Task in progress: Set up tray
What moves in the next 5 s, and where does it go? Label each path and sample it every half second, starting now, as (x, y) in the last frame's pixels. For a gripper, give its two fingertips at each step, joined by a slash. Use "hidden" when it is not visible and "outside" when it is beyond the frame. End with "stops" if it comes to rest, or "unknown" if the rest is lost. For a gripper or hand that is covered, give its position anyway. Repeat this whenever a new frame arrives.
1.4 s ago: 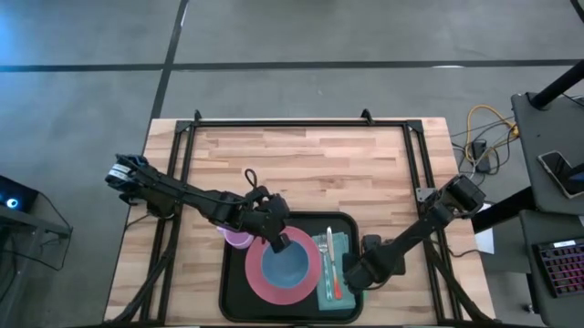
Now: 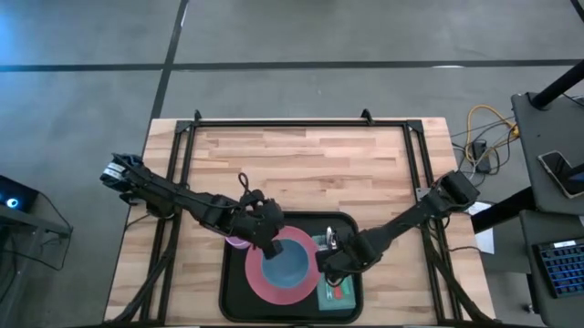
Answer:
robot's left gripper: (283, 222)/(284, 225) (281, 222)/(282, 225) (279, 218)/(280, 221) (275, 199)/(276, 203) (269, 214)/(269, 217) (233, 199)/(231, 202) (222, 202)/(221, 204) (226, 202)/(225, 204) (229, 206)/(229, 208) (231, 189)/(231, 191) (230, 177)/(230, 179)
robot's right gripper: (337, 259)/(339, 258) (339, 267)/(342, 266) (337, 253)/(346, 250) (341, 209)/(347, 203) (328, 228)/(323, 220) (348, 196)/(345, 190) (359, 198)/(357, 193) (357, 200)/(355, 195) (363, 196)/(360, 191) (383, 188)/(378, 183) (396, 183)/(390, 179)

